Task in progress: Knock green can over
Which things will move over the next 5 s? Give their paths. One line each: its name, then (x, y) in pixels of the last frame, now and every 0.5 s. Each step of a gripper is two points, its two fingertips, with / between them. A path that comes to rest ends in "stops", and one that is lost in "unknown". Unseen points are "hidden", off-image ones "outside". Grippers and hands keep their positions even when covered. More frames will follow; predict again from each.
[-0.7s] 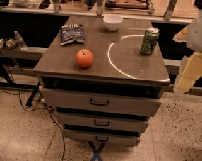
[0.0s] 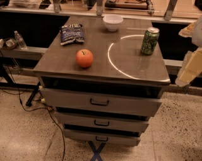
green can: (150, 41) (150, 41) (150, 41) (150, 41) (150, 41) (145, 41) (138, 40) (135, 40) (136, 39) stops
robot gripper: (178, 84)/(179, 34) (170, 74)/(175, 31) (162, 65)/(171, 28) (154, 58)/(167, 27) (146, 56)/(163, 28) (134, 53)/(152, 27) (118, 47)/(136, 21) (106, 42)/(125, 16) (104, 39)/(123, 12) (117, 33)/(137, 5) (128, 35)/(148, 9)

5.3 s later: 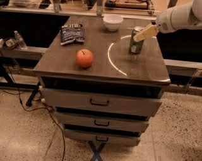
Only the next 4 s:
green can: (137, 40) (136, 40) (132, 40) (113, 43) (98, 46) (91, 42) (92, 43) (93, 44) (90, 42)
robot gripper: (135, 39)/(155, 14) (131, 44)/(149, 21) (119, 48)/(135, 24) (97, 50)/(111, 24) (75, 49)/(87, 20) (69, 46)/(81, 17) (84, 37)/(98, 7) (109, 23)/(123, 0) (140, 7)/(155, 0)

